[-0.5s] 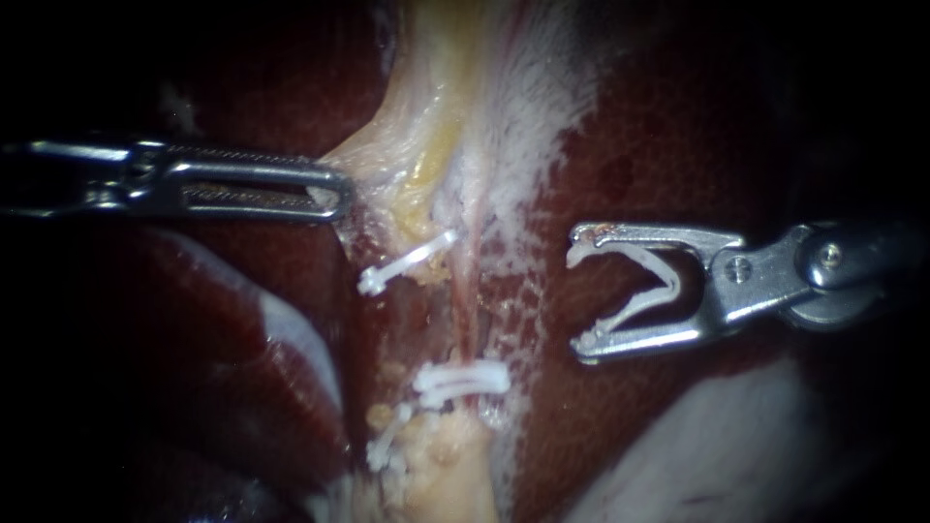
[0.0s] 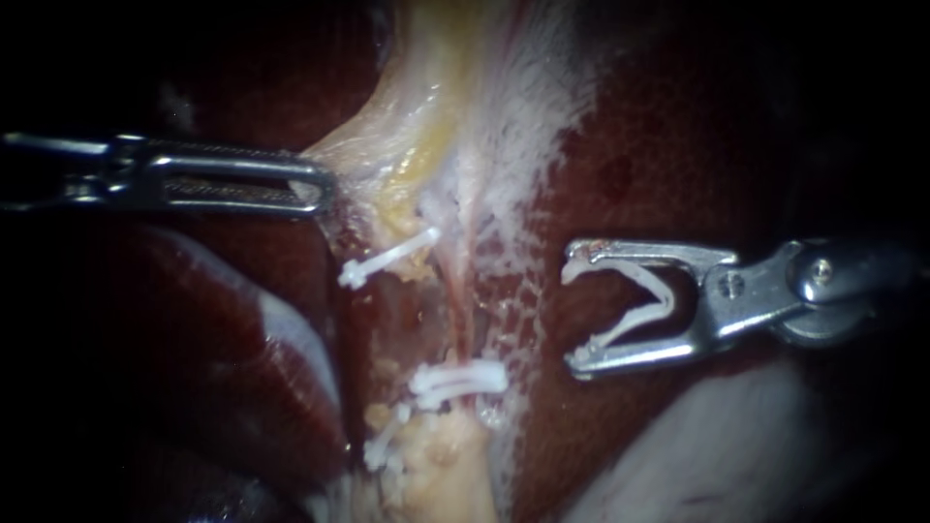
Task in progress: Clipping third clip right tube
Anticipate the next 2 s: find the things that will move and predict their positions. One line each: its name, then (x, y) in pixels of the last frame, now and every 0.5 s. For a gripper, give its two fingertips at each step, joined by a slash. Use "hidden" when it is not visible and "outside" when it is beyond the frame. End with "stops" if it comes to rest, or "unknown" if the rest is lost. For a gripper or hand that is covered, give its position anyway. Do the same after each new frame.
white open surgical clip: (625, 305) (561, 333) (491, 333) (456, 332) (441, 329)
pale yellow gallbladder tissue: (416, 125) (387, 125) stops
left gripper: (331, 182)/(327, 199) (270, 166)/(266, 183) (272, 179)/(267, 196) (277, 182)/(273, 199) (281, 184)/(276, 201)
right gripper: (567, 251)/(570, 369) (511, 289)/(501, 391) (450, 289)/(436, 382) (412, 290)/(400, 383) (396, 290)/(382, 378)

